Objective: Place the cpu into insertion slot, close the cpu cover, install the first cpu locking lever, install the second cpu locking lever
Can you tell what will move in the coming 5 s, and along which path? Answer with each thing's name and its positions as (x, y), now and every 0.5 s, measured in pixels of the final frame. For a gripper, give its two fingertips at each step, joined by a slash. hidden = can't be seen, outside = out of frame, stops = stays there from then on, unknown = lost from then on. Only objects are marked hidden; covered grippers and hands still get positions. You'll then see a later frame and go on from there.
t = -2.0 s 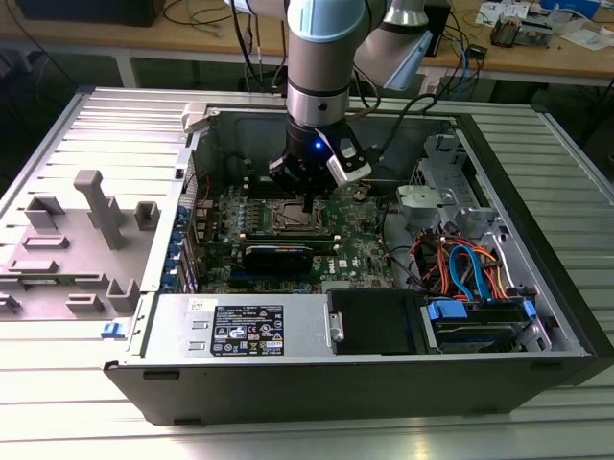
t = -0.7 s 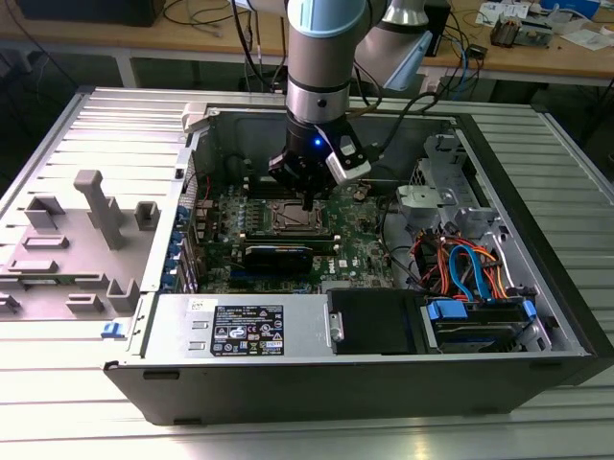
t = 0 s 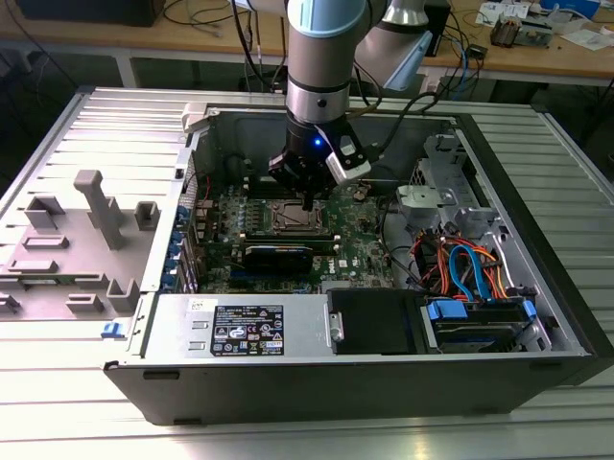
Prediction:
gripper: (307, 207)/(307, 207) (307, 206)/(307, 206) (308, 206)/(307, 206) (308, 213)/(308, 213) (309, 217)/(308, 217) stops

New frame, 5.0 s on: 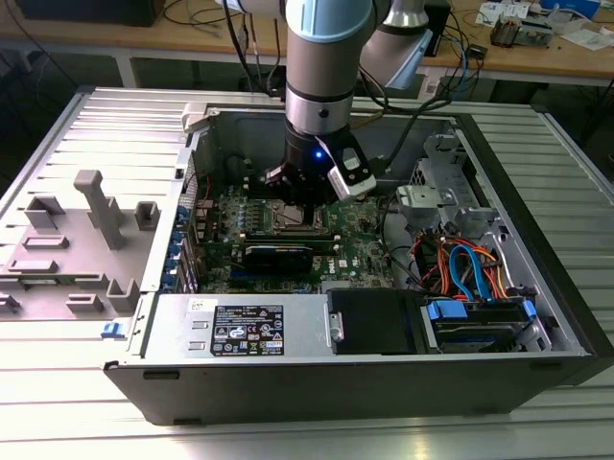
gripper: (308, 220)/(308, 220) (301, 222)/(301, 222) (298, 223)/(298, 223) (298, 223)/(297, 223) (298, 223)/(297, 223) (297, 224)/(297, 224) (293, 225)/(293, 225) stops

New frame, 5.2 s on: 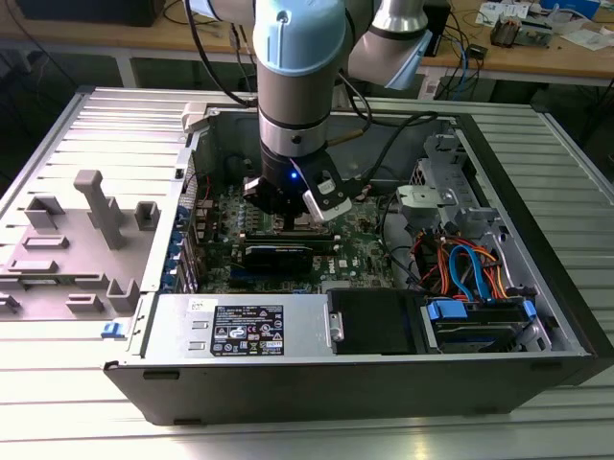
gripper: (289, 226)/(289, 226) (287, 229)/(287, 229) (284, 228)/(283, 228) (280, 228)/(279, 228) (278, 229)/(278, 229) (278, 229)/(278, 229) (277, 229)/(277, 229) (276, 230)/(276, 230) (275, 231)/(274, 231) stops

